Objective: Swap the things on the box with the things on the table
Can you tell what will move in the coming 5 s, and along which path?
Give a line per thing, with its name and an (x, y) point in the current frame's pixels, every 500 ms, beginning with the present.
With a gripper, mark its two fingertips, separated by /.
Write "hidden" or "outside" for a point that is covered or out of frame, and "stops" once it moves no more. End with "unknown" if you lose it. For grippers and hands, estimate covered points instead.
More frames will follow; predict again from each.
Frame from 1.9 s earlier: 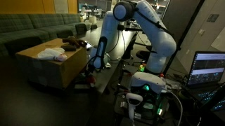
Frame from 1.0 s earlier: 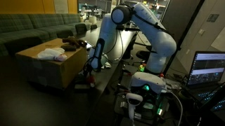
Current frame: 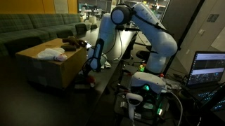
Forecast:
blue sponge: (83, 72) (83, 72) (83, 72) (83, 72) (83, 72) (83, 73) (85, 73) (92, 73) (97, 74) (99, 74) (99, 74)
gripper: (87, 74)/(86, 75) (90, 74)/(89, 74) (88, 71)/(86, 73) (84, 67)/(78, 70) (83, 68)/(78, 72) (84, 71)/(79, 74) (85, 71)/(80, 74) (92, 71)/(87, 74) (98, 72)/(93, 76) (100, 71)/(94, 75) (100, 67)/(94, 70)

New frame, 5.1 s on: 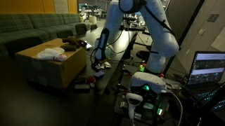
blue sponge: (99, 74) (99, 74) (99, 74) (99, 74) (99, 74) (99, 74) (98, 73) (98, 73) (97, 68) (96, 62) (95, 56)
gripper: (100, 66)/(94, 69) (102, 67)/(94, 69) (103, 69)/(95, 70) (104, 72)/(96, 71) (102, 73)/(95, 72) (102, 74)/(95, 72) (102, 73)/(95, 71) (101, 73)/(95, 72) (99, 73)/(97, 73) (96, 70)/(95, 70) (95, 61)/(94, 61)

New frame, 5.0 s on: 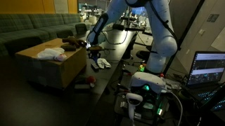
blue sponge: (95, 56) (97, 48) (91, 41) (78, 40) (68, 39) (62, 39) (60, 40) (58, 40) (57, 43) stops
gripper: (95, 61)/(94, 61) (98, 50)/(97, 50) (90, 42)/(89, 43) (75, 41)/(74, 42) (65, 40)/(64, 40) (58, 39)/(57, 40) (59, 40)/(58, 41) (60, 37)/(57, 40) (59, 33)/(53, 38) (57, 33)/(51, 37) (59, 34)/(55, 38)

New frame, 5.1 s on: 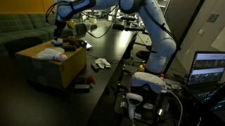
black rectangular block: (69, 48) (69, 48) (69, 48) (69, 48) (69, 48) (68, 47) (68, 45) (76, 45) (89, 49) (93, 57) (97, 65)
gripper: (60, 36)/(56, 40) (65, 41)/(65, 45) (69, 44)/(70, 48) (71, 46)/(72, 50) (71, 48)/(72, 51) (70, 48)/(71, 50) (70, 45)/(71, 48) (79, 44)/(80, 46) (92, 49)/(93, 51) (98, 59)/(98, 61) (99, 64)/(98, 67)

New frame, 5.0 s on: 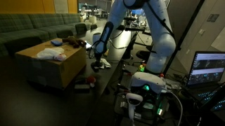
black rectangular block: (97, 65) (95, 67) (94, 69) (93, 70) stops
gripper: (99, 64)/(98, 67) (98, 65)/(96, 68) (96, 64)/(93, 68) (96, 63)/(92, 67) (93, 64)/(90, 69) (92, 70)/(88, 75) (93, 75)/(89, 81) (93, 74)/(89, 81) (94, 76)/(89, 82) stops

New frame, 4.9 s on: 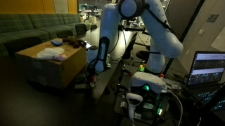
red plush radish with green leaves: (87, 81) (88, 80) (88, 78) (89, 66) (83, 51) (73, 36) (61, 36) (58, 43) stops
gripper: (93, 76)/(89, 80) (92, 78)/(91, 79) (93, 76)/(92, 77) (94, 66)/(93, 66) (89, 48)/(88, 49) (78, 33)/(77, 33) (65, 33)/(65, 34) (63, 41)/(63, 42) (65, 40)/(63, 43) (62, 31)/(57, 36) (54, 31)/(48, 36)

